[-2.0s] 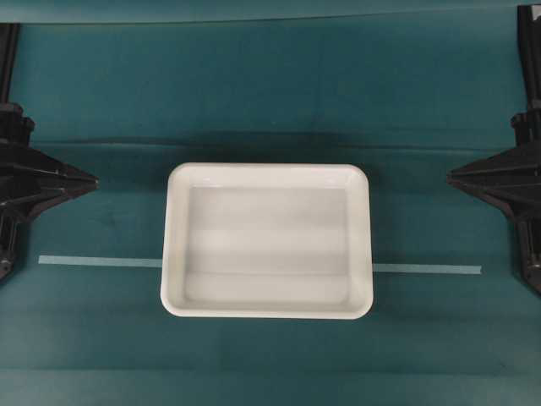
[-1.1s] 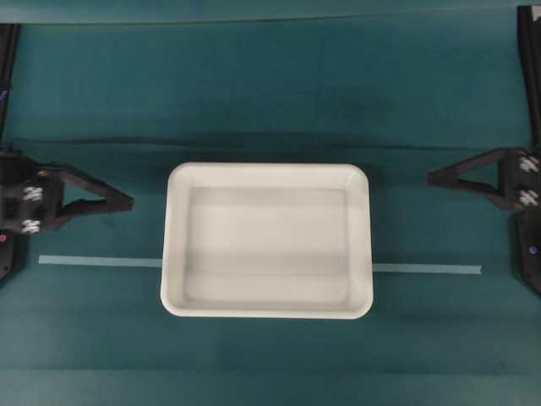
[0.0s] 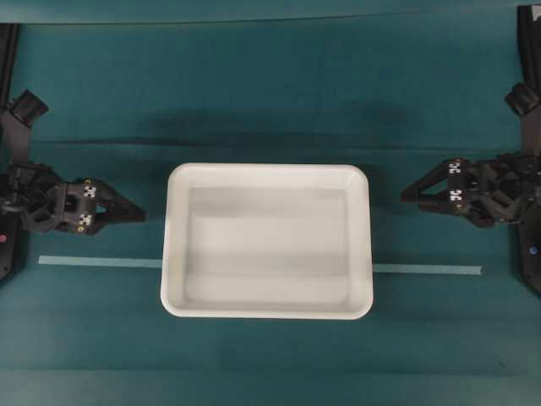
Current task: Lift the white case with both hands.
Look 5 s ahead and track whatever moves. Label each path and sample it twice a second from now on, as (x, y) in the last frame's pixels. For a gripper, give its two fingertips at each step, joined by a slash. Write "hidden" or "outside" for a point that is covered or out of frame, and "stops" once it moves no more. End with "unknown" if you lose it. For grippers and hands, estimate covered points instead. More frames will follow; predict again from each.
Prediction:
white rectangular case: (267, 240) (267, 240) (267, 240) (267, 240) (267, 240) (267, 240) (276, 242) (277, 234) (286, 218) (289, 190) (292, 161)
robot's left gripper: (139, 216)/(158, 220) (148, 213)/(172, 214) (165, 218)/(189, 219) (165, 226)/(191, 228) (173, 228)/(195, 229) (181, 230)/(184, 230) (187, 232)/(190, 231) (179, 219)/(182, 218) (180, 202)/(184, 200) (176, 168)/(180, 166) (160, 134)/(164, 131)
robot's right gripper: (395, 193)/(418, 203) (375, 204)/(401, 213) (362, 208)/(388, 218) (340, 211)/(366, 221) (339, 216)/(364, 224) (352, 226)/(357, 228) (358, 222)/(364, 224) (370, 214)/(375, 217) (386, 199)/(392, 203) (398, 172)/(404, 177) (439, 128)/(444, 134)

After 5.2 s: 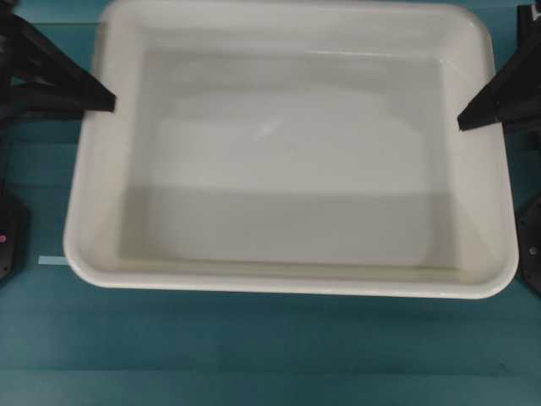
white rectangular case: (292, 149) (293, 129) (296, 137) (296, 200) (292, 221) (287, 232) (281, 239) (272, 235) (272, 238) stops
robot's left gripper: (140, 116)/(143, 113) (126, 102)/(128, 98) (133, 111)/(136, 108) (180, 172)/(184, 171) (192, 210)/(196, 209) (185, 226)/(189, 225) (184, 229)/(188, 228) (173, 225)/(177, 224) (173, 230)/(177, 229) (177, 229)/(180, 229) (182, 228)/(186, 228)
robot's right gripper: (446, 114)/(451, 121) (462, 93)/(467, 100) (455, 100)/(460, 106) (415, 177)/(421, 180) (393, 212)/(398, 214) (380, 222)/(385, 223) (368, 225)/(374, 226) (362, 220)/(367, 220) (360, 225)/(365, 225) (361, 225)/(366, 225) (358, 228)/(384, 229)

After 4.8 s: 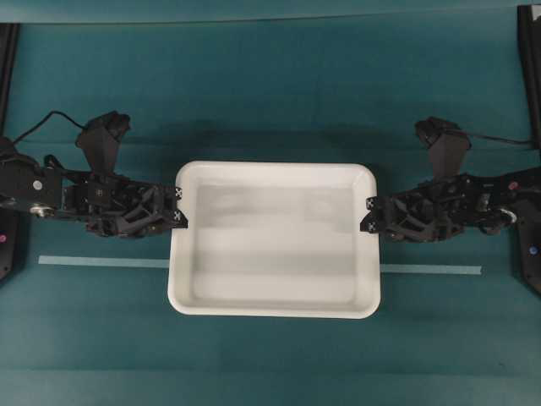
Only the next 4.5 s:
robot's left gripper: (181, 229)/(185, 228) (173, 228)/(199, 226) (172, 226)/(210, 224) (146, 210)/(178, 215) (144, 194)/(166, 211) (144, 178)/(147, 223) (105, 150)/(90, 214) (92, 146)/(75, 211) (92, 147)/(75, 212) (94, 150)/(79, 214)
robot's right gripper: (360, 226)/(370, 226) (354, 225)/(385, 226) (359, 221)/(389, 220) (390, 199)/(413, 194) (426, 192)/(436, 172) (484, 187)/(481, 140) (527, 181)/(519, 119) (539, 178)/(531, 114) (539, 177)/(532, 113) outside/(534, 118)

